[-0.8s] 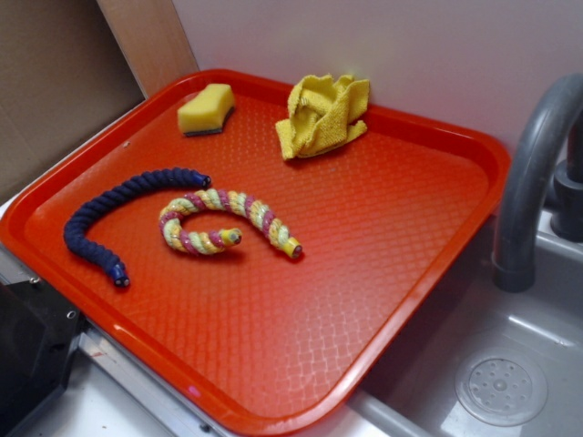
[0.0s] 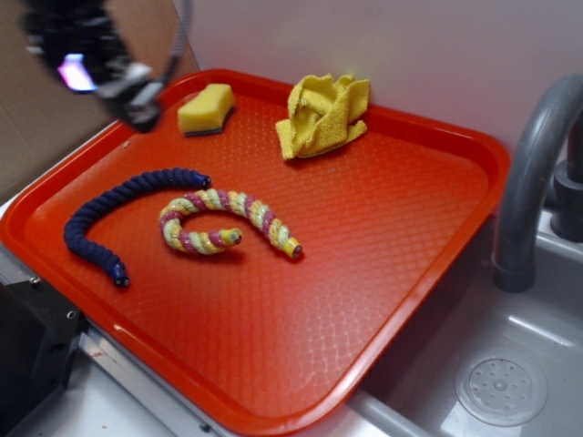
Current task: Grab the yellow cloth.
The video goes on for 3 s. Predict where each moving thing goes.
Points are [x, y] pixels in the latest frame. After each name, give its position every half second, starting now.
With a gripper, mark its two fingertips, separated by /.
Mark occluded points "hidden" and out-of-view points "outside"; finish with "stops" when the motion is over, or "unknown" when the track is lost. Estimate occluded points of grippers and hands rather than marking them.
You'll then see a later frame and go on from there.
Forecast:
yellow cloth: [322, 117] [322, 117] [322, 117] [322, 117] [322, 117] [316, 118] [254, 97]
robot's right gripper: [100, 82]/[147, 110] [229, 97]/[264, 121] [260, 75]/[295, 94] [262, 73]/[296, 91] [310, 95]/[344, 117] [352, 115]/[371, 130] [315, 93]/[326, 100]

